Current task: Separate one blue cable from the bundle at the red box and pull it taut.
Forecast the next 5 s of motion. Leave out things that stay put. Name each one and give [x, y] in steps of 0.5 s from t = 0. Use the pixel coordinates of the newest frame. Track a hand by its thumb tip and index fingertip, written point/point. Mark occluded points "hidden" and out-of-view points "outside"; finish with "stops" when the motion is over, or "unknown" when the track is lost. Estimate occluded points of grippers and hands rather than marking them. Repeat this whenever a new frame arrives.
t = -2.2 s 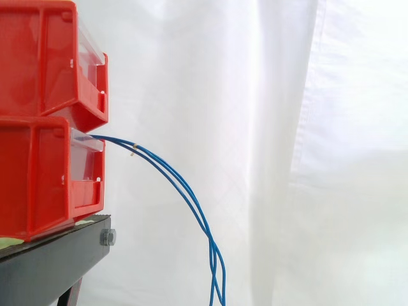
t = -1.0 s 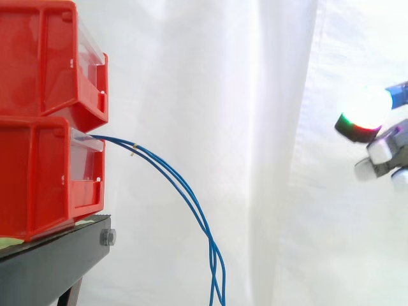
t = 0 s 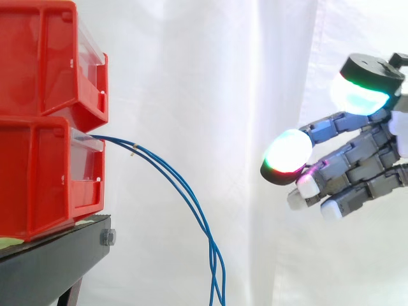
blue cable: [192, 194] [192, 194] [192, 194] [192, 194] [192, 194] [193, 194] [196, 194] [200, 192] [207, 188] [211, 184] [212, 180]
tied pair of blue cables: [187, 198] [187, 198] [187, 198] [187, 198] [187, 198] [188, 198] [189, 198] [194, 195] [204, 187] [207, 181] [209, 179]
five-fingered robot hand: [344, 102]/[280, 145] [294, 123]/[242, 168] [258, 155]/[215, 198] [233, 158]/[188, 203] [215, 145]/[157, 195] [211, 144]/[147, 196] [212, 167]/[145, 217] [214, 153]/[149, 198] [211, 130]/[152, 170] [206, 128]/[153, 162] [201, 133]/[150, 158]

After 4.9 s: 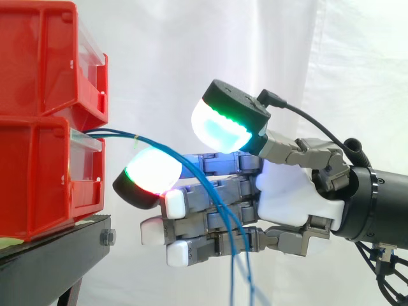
blue cable: [207, 182] [230, 172] [235, 159] [239, 161] [231, 164] [235, 167] [235, 165] [237, 163] [239, 162] [237, 163] [229, 166]
tied pair of blue cables: [204, 182] [224, 166] [229, 156] [231, 156] [224, 163] [230, 164] [226, 162] [226, 160] [231, 159] [230, 160] [223, 164]
five-fingered robot hand: [201, 135]/[149, 162] [201, 126]/[156, 145] [202, 128]/[167, 137] [208, 119]/[175, 138] [206, 141]/[184, 149] [214, 134]/[188, 149] [218, 143]/[192, 149] [220, 145]/[195, 148] [219, 134]/[196, 147] [216, 134]/[195, 148] [215, 147]/[194, 153]

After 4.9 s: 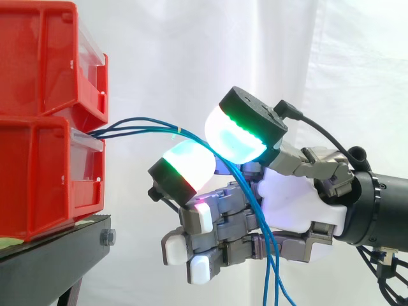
blue cable: [229, 166] [226, 168] [220, 172] [217, 182] [217, 185] [217, 185] [221, 184] [233, 178] [235, 175] [236, 173] [238, 172]
tied pair of blue cables: [225, 163] [217, 168] [214, 175] [212, 182] [215, 185] [216, 185] [219, 185] [229, 177] [229, 176] [232, 175] [188, 194]
five-fingered robot hand: [214, 143]/[194, 152] [219, 163]/[196, 159] [229, 183]/[203, 173] [236, 199]/[211, 189] [249, 205]/[229, 207] [245, 203]/[230, 207] [249, 203]/[231, 202] [250, 187]/[232, 189] [263, 200]/[235, 185] [264, 194]/[237, 183] [253, 172]/[237, 182]

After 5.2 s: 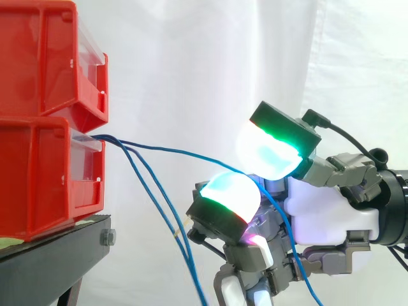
blue cable: [238, 171] [239, 171] [240, 169] [242, 165] [245, 159] [247, 153] [245, 155] [243, 159] [241, 162] [236, 156] [238, 157]
tied pair of blue cables: [162, 205] [171, 203] [166, 203] stops
five-fingered robot hand: [246, 160]/[237, 181] [237, 163]/[236, 179] [231, 160]/[235, 177] [233, 155]/[236, 171] [235, 147]/[239, 164] [235, 141]/[238, 158] [236, 142]/[234, 159] [237, 141]/[226, 162] [237, 135]/[217, 162] [233, 148]/[224, 159] [232, 149]/[224, 159]

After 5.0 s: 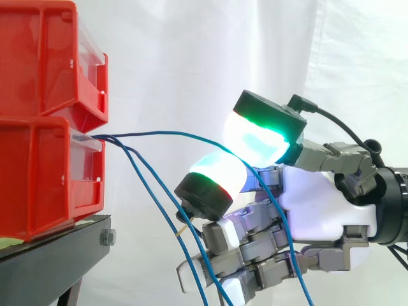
blue cable: [238, 157] [245, 162] [252, 166] [257, 169] [258, 170] [267, 170] [280, 161] [284, 162] [279, 180] [276, 190] [276, 190]
tied pair of blue cables: [164, 204] [163, 204] [163, 205] [162, 205] [162, 205] [163, 205] [159, 206] [157, 207] [136, 203] [123, 201] [122, 201]
five-fingered robot hand: [232, 149]/[224, 159] [244, 156]/[237, 167] [256, 163]/[250, 175] [265, 169]/[260, 180] [271, 172]/[266, 182] [288, 174]/[285, 184] [310, 167]/[307, 176] [316, 166]/[313, 176] [331, 190]/[328, 201] [343, 205]/[339, 215] [344, 204]/[340, 214]

